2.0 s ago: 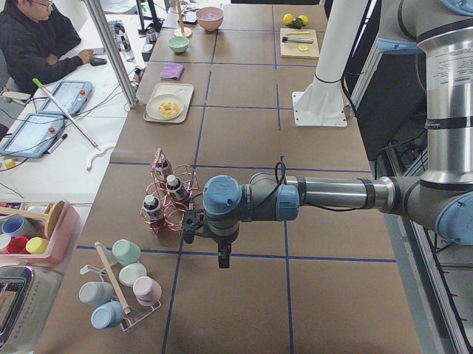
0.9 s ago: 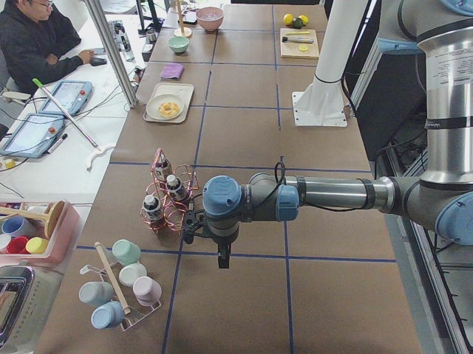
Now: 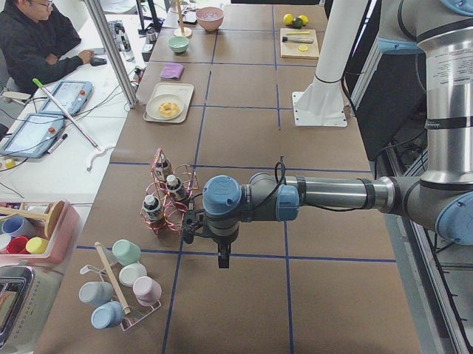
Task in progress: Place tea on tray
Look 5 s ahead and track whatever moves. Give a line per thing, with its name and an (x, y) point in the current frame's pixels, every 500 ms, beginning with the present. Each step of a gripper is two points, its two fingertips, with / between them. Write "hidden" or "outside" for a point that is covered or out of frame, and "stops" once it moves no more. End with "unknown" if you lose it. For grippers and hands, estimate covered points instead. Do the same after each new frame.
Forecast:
robot's left gripper: (225, 262)/(226, 234) (214, 253)/(219, 226) (200, 224)/(207, 200) (192, 204)/(198, 181) (179, 191)/(185, 169) (172, 183)/(178, 164) (168, 185)/(174, 168) (168, 187)/(173, 173) (167, 187)/(172, 174) (166, 187)/(170, 175) (167, 180)/(170, 174)

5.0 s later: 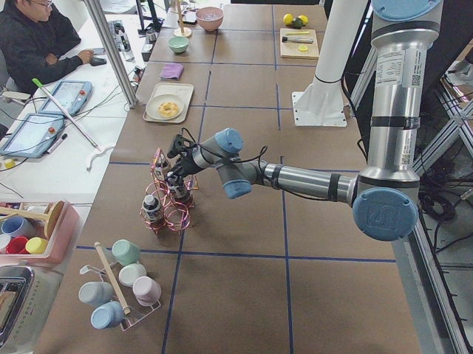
tea bottle with white cap: (179, 190) (177, 187) (175, 184) (178, 173) (189, 152) (198, 134) (207, 116) (217, 99) (222, 91) (224, 90) (227, 92)
robot's left gripper: (167, 181)/(170, 174) (169, 176)/(172, 169) (165, 175)/(168, 168) (159, 164)/(162, 156) (173, 137)/(175, 129) (184, 124)/(186, 117) (194, 101)/(195, 95) (208, 82)/(209, 77) (213, 76)/(214, 71) (216, 77)/(217, 73) (219, 80)/(220, 76)

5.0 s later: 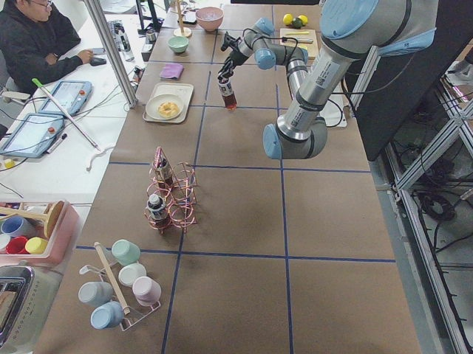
robot's left gripper: (219, 80)/(220, 76) (220, 80)/(220, 76) (221, 80)/(222, 70) (224, 71)/(225, 57) (218, 81)/(220, 68) (215, 103)/(219, 91) (216, 136)/(221, 123) (219, 166)/(226, 151) (220, 178)/(227, 161) stops
robot's right gripper: outside outside outside outside outside (217, 5)/(217, 0) (219, 27)/(221, 22) (227, 49)/(229, 41) (229, 69)/(231, 60) (228, 79)/(230, 69) (228, 80)/(229, 72)

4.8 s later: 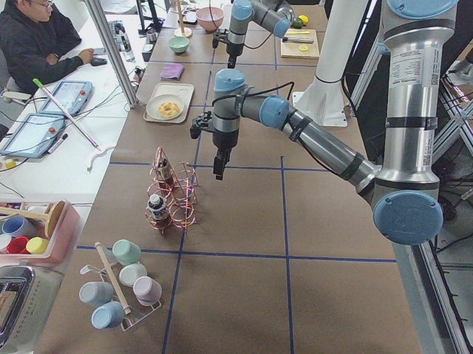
tea bottle with white cap: hidden hidden hidden hidden hidden (216, 80) (197, 76) (179, 72) (175, 73) (174, 75) (174, 77)
robot's left gripper: (219, 179)/(226, 163) (219, 180)/(225, 163) (219, 180)/(225, 163) (219, 180)/(225, 163) (219, 180)/(225, 163) (219, 180)/(225, 163) (223, 187)/(229, 169) (224, 191)/(230, 172) (219, 213)/(227, 190) (217, 217)/(226, 194) (217, 217)/(225, 194)
robot's right gripper: (228, 80)/(230, 71) (227, 80)/(229, 72) (227, 81)/(229, 73) (228, 81)/(229, 74) (228, 77)/(229, 74) (215, 64)/(216, 61) (192, 58)/(193, 55) (175, 56)/(177, 53) (169, 57)/(171, 54) (170, 60)/(172, 57) (171, 61)/(172, 57)

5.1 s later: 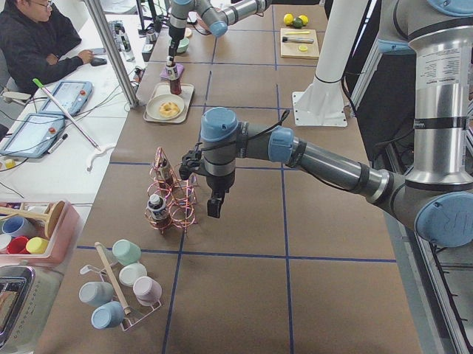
robot's left gripper: (216, 216)/(225, 193) (216, 216)/(225, 193) (217, 218)/(226, 195) (225, 244)/(228, 217) (227, 265)/(229, 237) stops
robot's right gripper: (171, 61)/(173, 57) (170, 57)/(174, 49) (187, 38)/(191, 31) (215, 22)/(214, 15) (224, 6)/outside outside outside stops

